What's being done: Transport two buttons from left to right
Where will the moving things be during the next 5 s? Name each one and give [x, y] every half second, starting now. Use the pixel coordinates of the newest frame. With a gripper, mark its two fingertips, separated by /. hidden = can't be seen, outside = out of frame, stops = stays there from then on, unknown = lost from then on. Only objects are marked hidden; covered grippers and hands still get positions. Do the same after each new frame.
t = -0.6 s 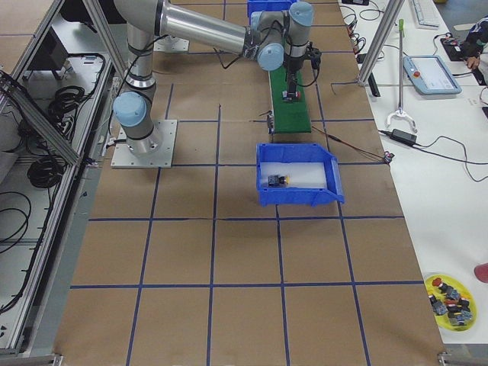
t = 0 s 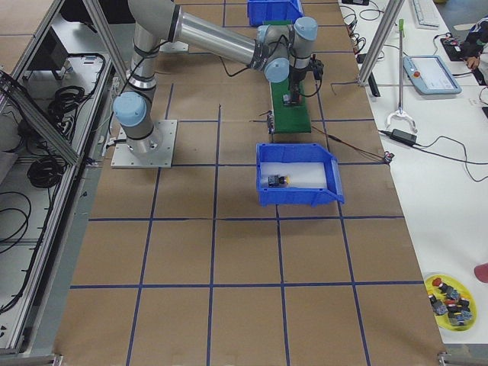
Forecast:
red-capped push button: [291, 100] [292, 104] [293, 106] [297, 102] [300, 118] [303, 140] [306, 163] [305, 175] [303, 181] stops
robot's right gripper: [291, 90]/[292, 105] [289, 96]/[290, 110] [288, 100]/[289, 114] [290, 104]/[290, 110] [301, 99]/[302, 106] [302, 133]/[304, 142] [301, 161]/[303, 171] [300, 175]/[302, 183] [298, 177]/[300, 186] [300, 169]/[303, 187] [307, 148]/[311, 168]

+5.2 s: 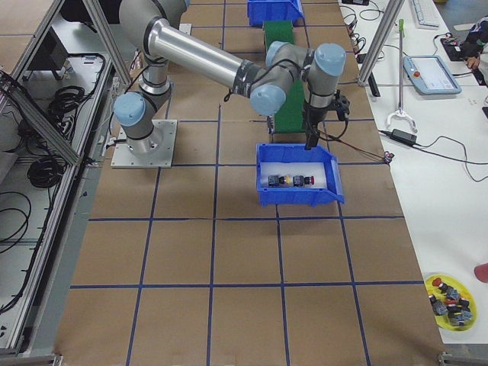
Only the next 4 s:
robot's right gripper: [304, 129]/[307, 149] [279, 81]/[277, 98] [257, 64]/[254, 79] [255, 59]/[254, 73] [259, 45]/[259, 62] [261, 44]/[261, 61] [261, 46]/[261, 63] stops

